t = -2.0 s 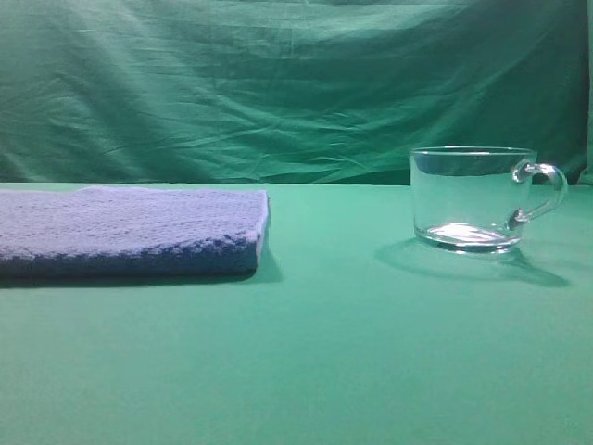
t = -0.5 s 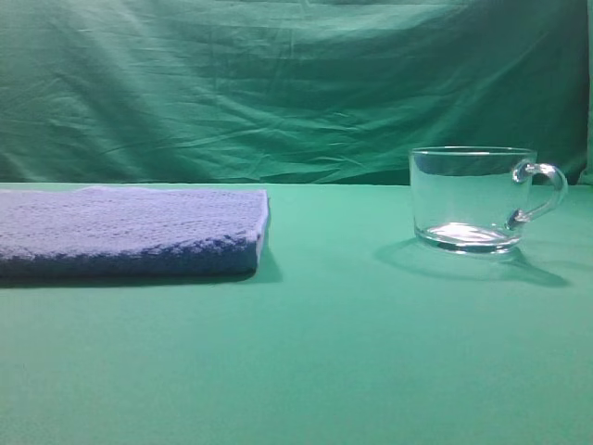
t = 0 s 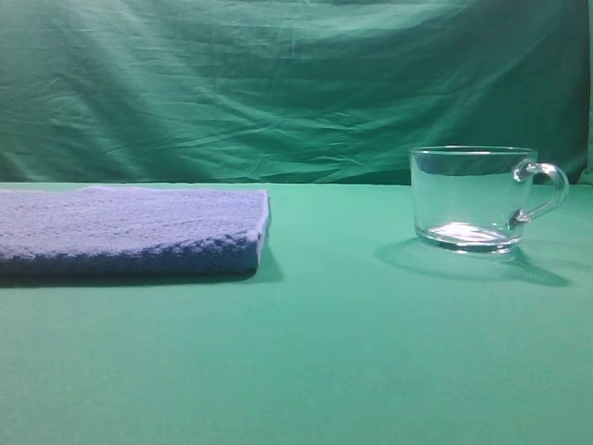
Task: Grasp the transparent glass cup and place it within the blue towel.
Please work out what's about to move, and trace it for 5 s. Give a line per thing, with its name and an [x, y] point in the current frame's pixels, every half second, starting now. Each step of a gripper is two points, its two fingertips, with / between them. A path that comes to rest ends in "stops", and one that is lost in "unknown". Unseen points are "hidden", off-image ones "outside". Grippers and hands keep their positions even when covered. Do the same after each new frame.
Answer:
transparent glass cup: [477, 197] [477, 197] [477, 197] [477, 197] [477, 197] [469, 194] [450, 180] [332, 65] [153, 103] [142, 134] [131, 164]
black robot gripper: outside outside outside outside [543, 142]/[562, 144] [531, 169]/[549, 171] [507, 189]/[526, 190] [382, 72]/[398, 74] [199, 110]/[216, 111] [205, 89]/[221, 91] [210, 68]/[226, 71]

